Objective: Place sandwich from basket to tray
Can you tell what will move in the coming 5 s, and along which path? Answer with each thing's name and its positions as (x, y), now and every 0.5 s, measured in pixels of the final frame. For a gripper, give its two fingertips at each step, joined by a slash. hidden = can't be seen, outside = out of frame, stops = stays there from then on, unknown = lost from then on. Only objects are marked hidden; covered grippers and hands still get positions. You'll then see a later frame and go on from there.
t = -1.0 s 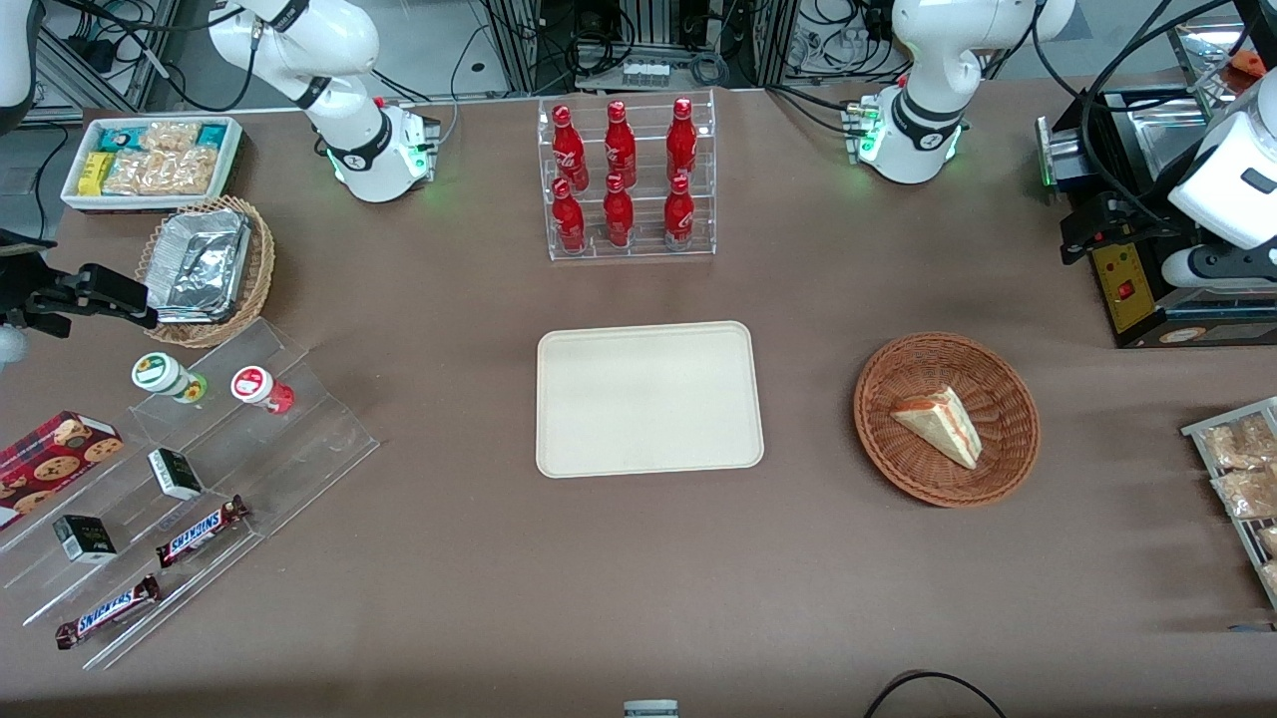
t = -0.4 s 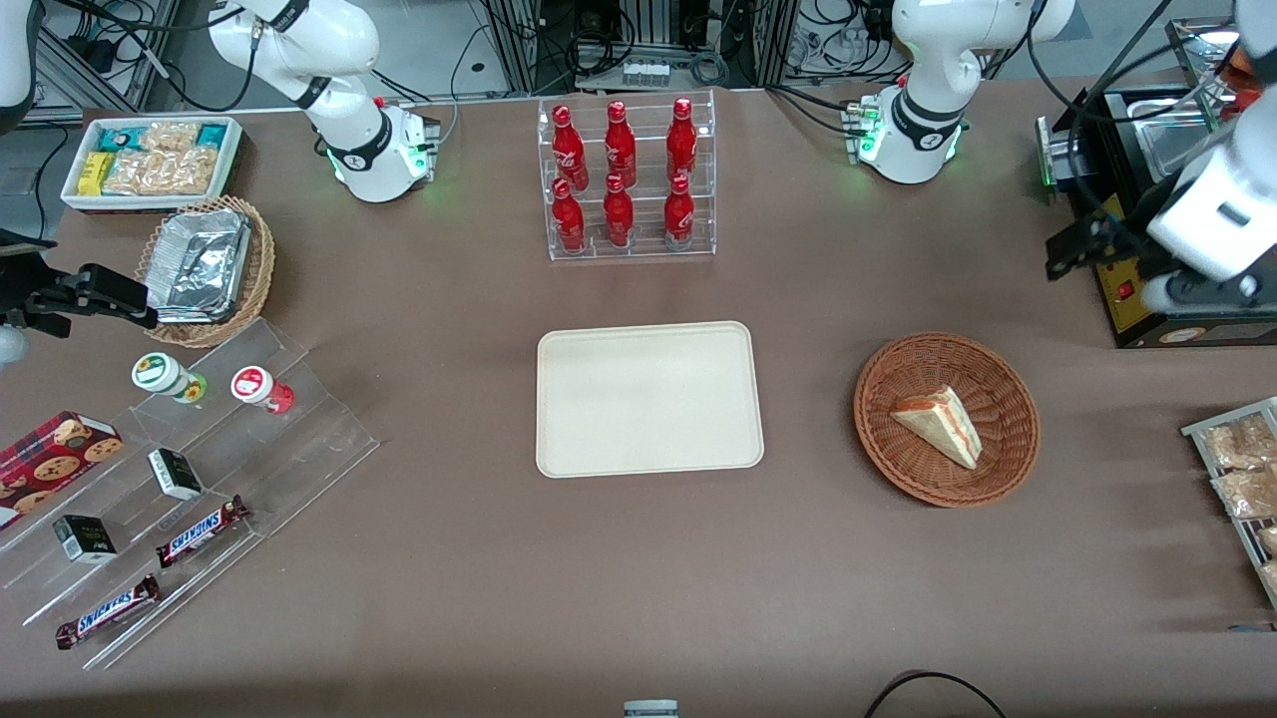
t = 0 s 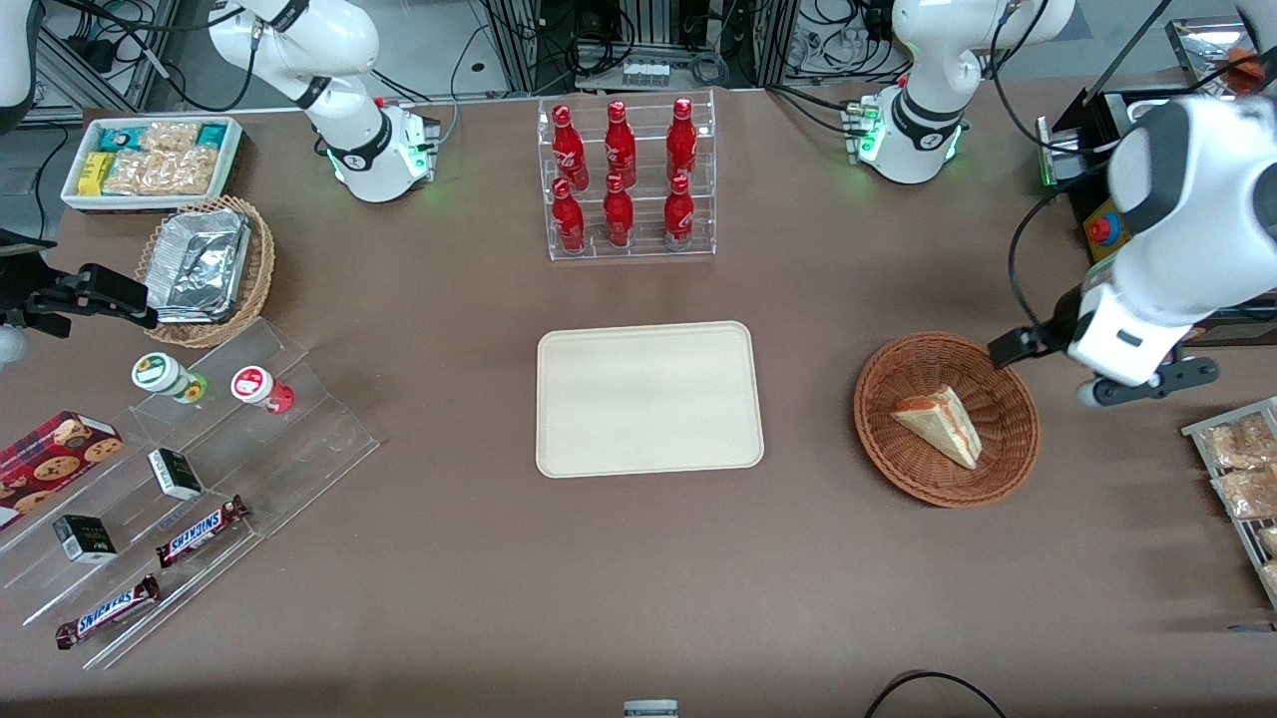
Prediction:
triangular sandwich: (942, 425) (942, 425) (942, 425) (942, 425) (942, 425) (943, 421) (922, 408) (823, 399) (696, 391) (648, 391) (638, 381)
gripper: (997, 362)/(1063, 346) (968, 400)/(1015, 370) (942, 409)/(984, 378) (934, 419)/(973, 387) (928, 423)/(966, 392) (936, 420)/(951, 408) (941, 385)/(952, 378) (799, 357)/(808, 354) (683, 361)/(692, 360) (642, 367)/(650, 368) (632, 362)/(642, 362)

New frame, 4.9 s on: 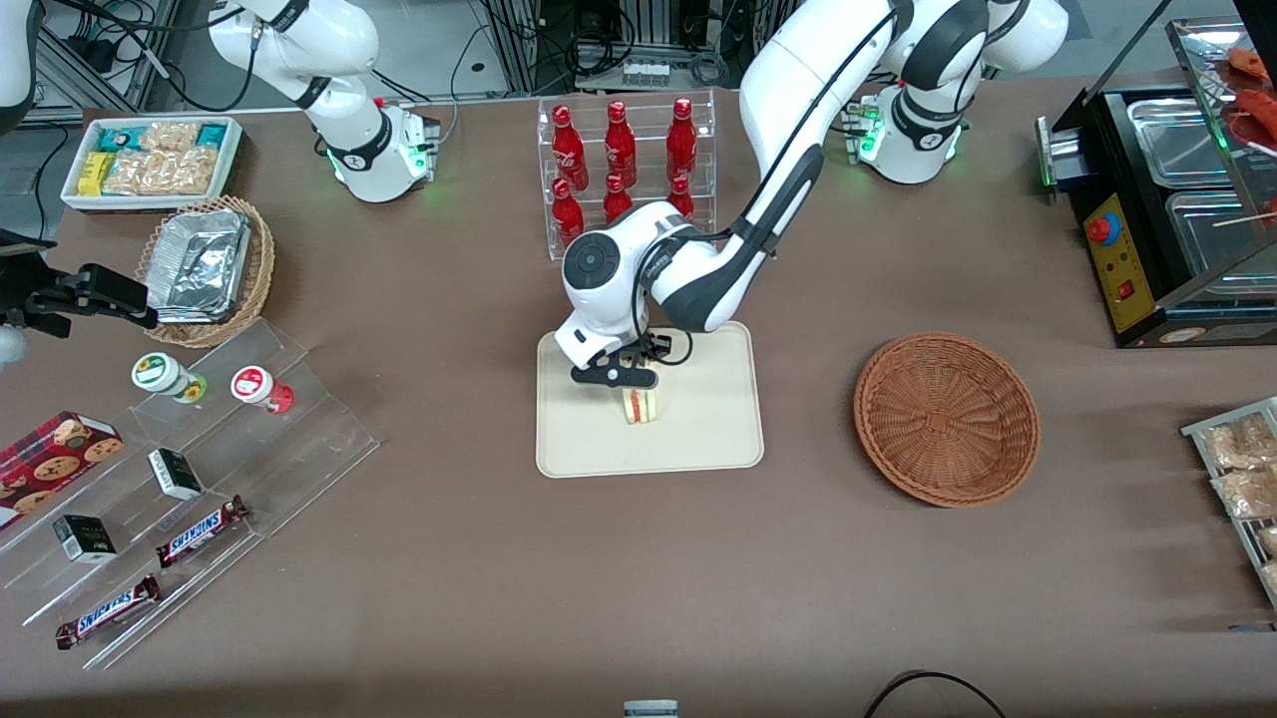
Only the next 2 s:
gripper: (634, 362)/(642, 363) (614, 366)/(654, 366) (682, 377)/(745, 359) (830, 376)/(898, 347) (938, 343)/(1013, 321)

